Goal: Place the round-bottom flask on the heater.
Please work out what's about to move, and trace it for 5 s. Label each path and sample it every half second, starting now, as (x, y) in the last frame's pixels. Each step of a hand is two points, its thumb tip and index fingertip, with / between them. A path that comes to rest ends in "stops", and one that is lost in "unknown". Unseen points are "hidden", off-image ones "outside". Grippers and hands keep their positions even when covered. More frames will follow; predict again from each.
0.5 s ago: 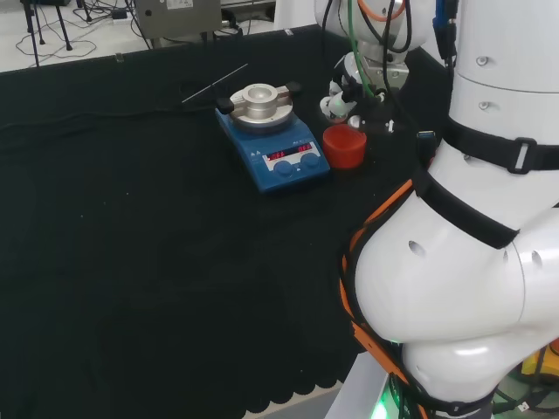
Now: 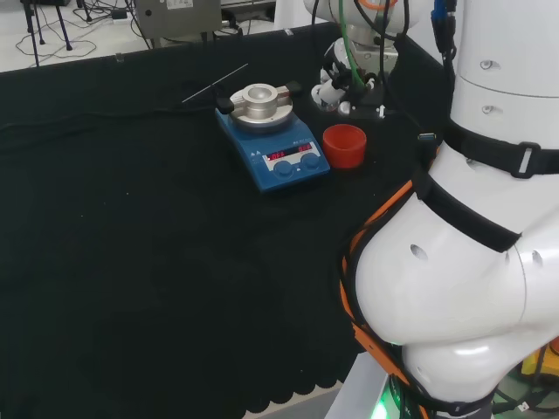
round-bottom glass flask: (326, 98) (310, 79) (293, 59) (269, 65) (264, 72) (263, 80) (262, 85) stops
robot hand: (324, 94)/(323, 78) (309, 74)/(304, 64) (293, 54)/(285, 50) (270, 58)/(259, 57) (264, 65)/(254, 64) (265, 71)/(255, 71) (266, 74)/(255, 75) (266, 75)/(255, 75) (270, 72)/(261, 69) (272, 67)/(262, 65) (274, 63)/(263, 62)

